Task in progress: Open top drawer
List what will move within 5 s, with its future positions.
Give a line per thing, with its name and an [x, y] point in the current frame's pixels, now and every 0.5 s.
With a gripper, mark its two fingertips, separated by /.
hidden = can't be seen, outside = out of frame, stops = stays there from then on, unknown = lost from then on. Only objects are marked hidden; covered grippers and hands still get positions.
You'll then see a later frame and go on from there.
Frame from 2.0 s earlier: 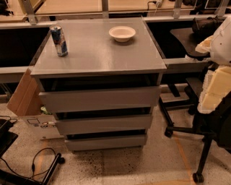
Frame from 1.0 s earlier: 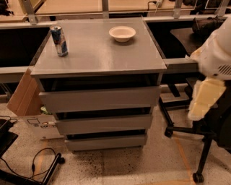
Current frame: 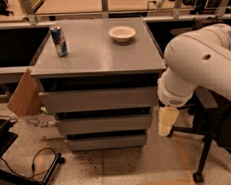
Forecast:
grey top drawer: [100, 93] [100, 93] [100, 93] [100, 93] [100, 93] [100, 94] [100, 95] [100, 97] stops
robot gripper with yellow fingers: [164, 134]/[159, 81] [149, 132]/[144, 85] [134, 126]/[129, 86] [132, 120]/[130, 85] [131, 114]/[131, 84] [132, 107]/[133, 90] [134, 101]/[134, 96] [135, 102]/[135, 98] [135, 103]/[135, 99] [134, 109]/[135, 92] [133, 116]/[135, 86]

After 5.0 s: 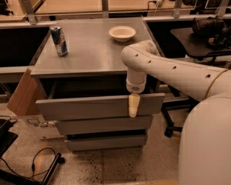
grey top drawer: [100, 98] [100, 103] [100, 107] [100, 109] [100, 108] [100, 109] [100, 110] [100, 110] [101, 116] [101, 121] [101, 122]
robot gripper with yellow fingers: [133, 116]/[135, 86] [134, 120]/[135, 97] [135, 124]/[136, 109] [135, 126]/[136, 117] [135, 124]/[135, 117] [134, 127]/[135, 113] [131, 135]/[135, 102] [133, 141]/[137, 106] [135, 147]/[138, 126] [137, 151]/[138, 142] [136, 152]/[138, 142]

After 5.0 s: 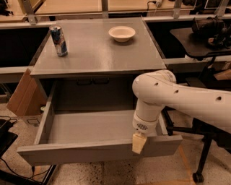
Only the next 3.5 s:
grey top drawer: [101, 122] [101, 122] [101, 122] [101, 122] [101, 129] [101, 134] stops
robot gripper with yellow fingers: [136, 152]/[138, 142] [133, 158]/[138, 131] [131, 162]/[138, 124] [135, 172]/[143, 131] [139, 180]/[146, 148] [139, 182]/[146, 155] [136, 184]/[147, 144] [139, 164]/[146, 115]

